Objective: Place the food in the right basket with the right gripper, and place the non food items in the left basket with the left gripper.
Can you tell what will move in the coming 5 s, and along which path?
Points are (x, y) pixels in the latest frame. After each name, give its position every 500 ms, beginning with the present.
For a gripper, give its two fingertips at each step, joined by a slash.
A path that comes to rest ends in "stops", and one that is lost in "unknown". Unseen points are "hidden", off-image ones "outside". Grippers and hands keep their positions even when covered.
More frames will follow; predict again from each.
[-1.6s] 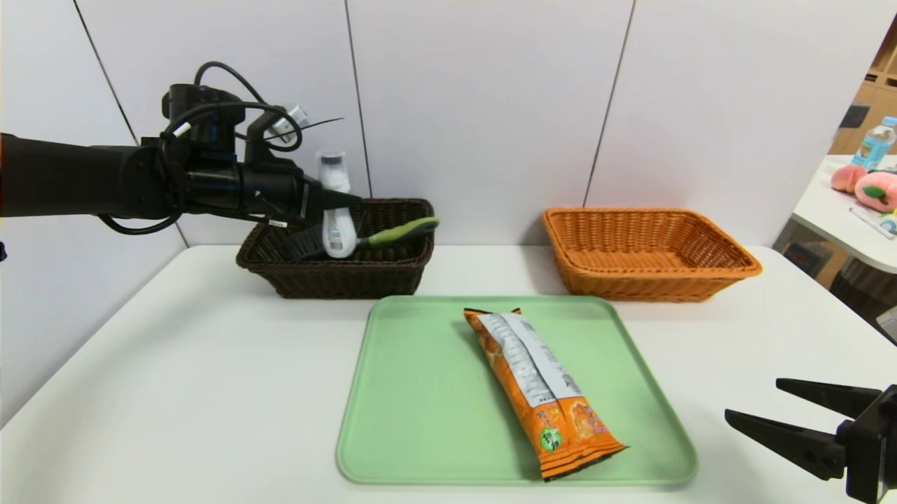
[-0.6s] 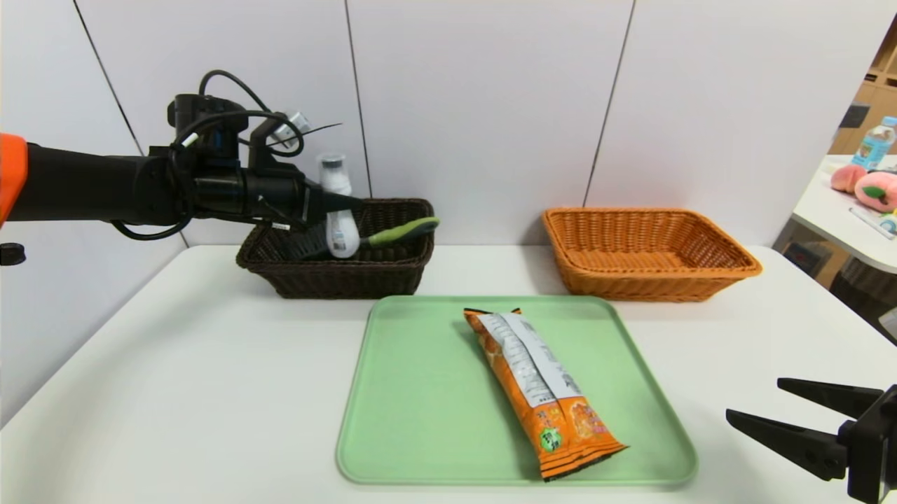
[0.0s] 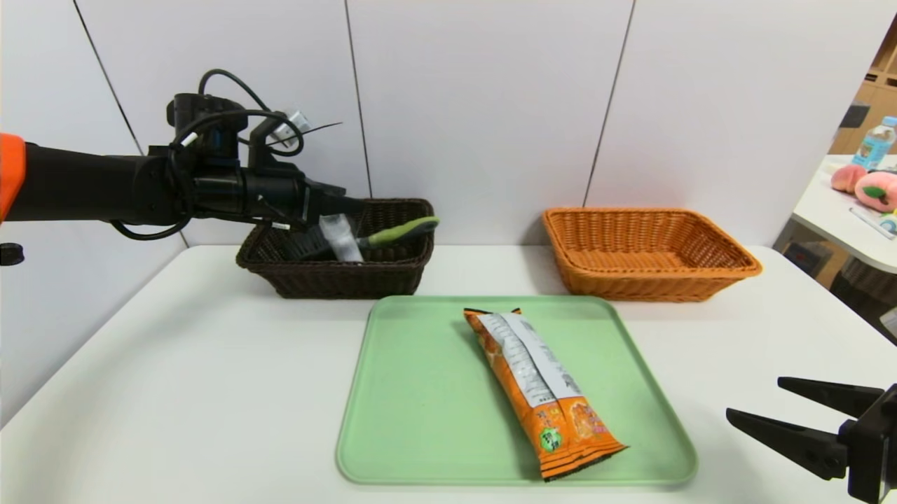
small white bottle: (341, 241) (321, 251) (301, 260) hidden (299, 262) stops
robot's left gripper: (343, 184)/(365, 195) (331, 158)/(363, 173) (327, 156)/(365, 169) (331, 220)/(368, 245) (321, 310)/(348, 368) (304, 335)/(330, 405) stops
robot's right gripper: (748, 406)/(808, 376) (751, 394)/(812, 364) (749, 372)/(803, 338) (720, 359)/(768, 319) (649, 338)/(689, 296) (581, 330)/(619, 292) (549, 320)/(592, 289) (513, 349)/(567, 316) (507, 365)/(560, 329) (499, 377)/(551, 339) (512, 369)/(545, 345)

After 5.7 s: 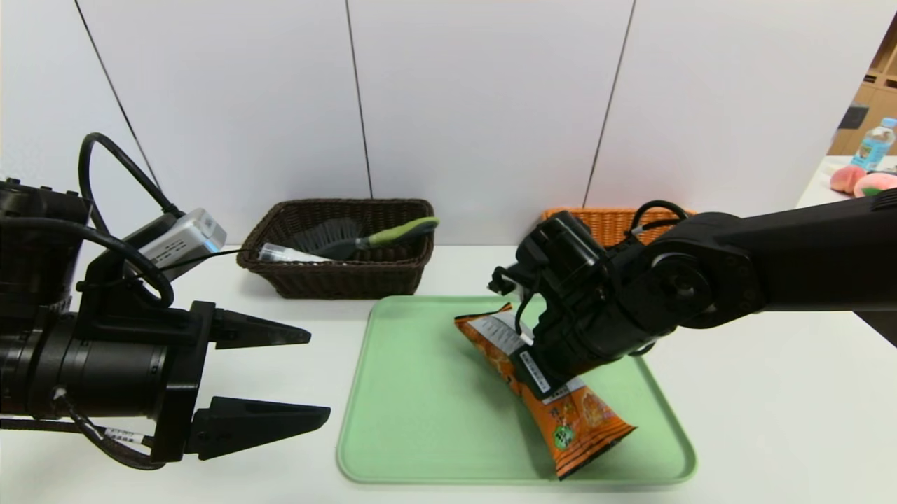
orange snack bag: (544, 388) (548, 359) (556, 320) (596, 228) (668, 200) (702, 184) (701, 194) (669, 207) (653, 218) (641, 232) (629, 245)
robot's right gripper: (522, 363)/(535, 352) (528, 345)/(541, 337) (534, 294)/(547, 287) (575, 198)/(590, 195) (662, 175)/(677, 169) (704, 167)/(715, 155) (702, 182)/(708, 168) (670, 191)/(673, 178) (651, 207)/(652, 194) (649, 222)/(648, 201) (648, 231)/(648, 187)

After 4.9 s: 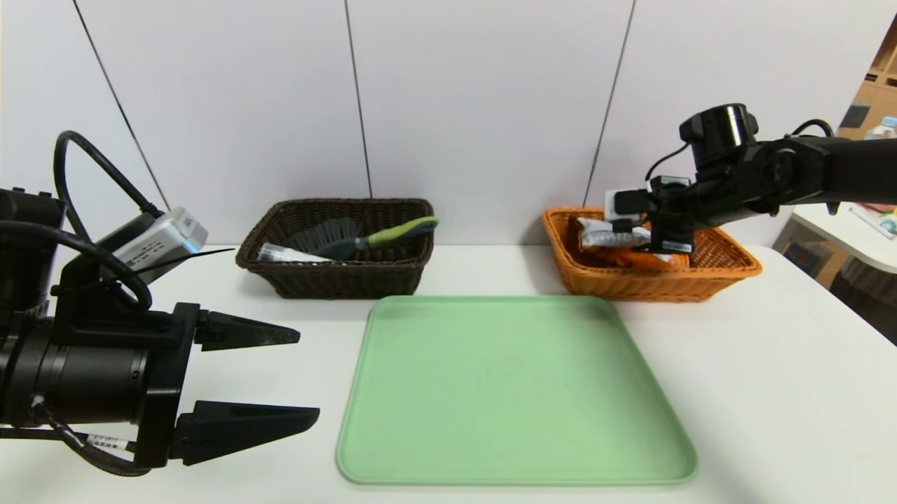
robot's left gripper: (294, 329)/(320, 399) (283, 321)/(309, 390) (241, 299)/(276, 361) (162, 280)/(231, 314) (65, 321)/(158, 353) outside/(88, 422) outside/(69, 474) outside outside outside outside
robot's right gripper: (648, 233)/(648, 190) (662, 212)/(676, 156) (704, 176)/(761, 121) (811, 189)/outside outside outside stops

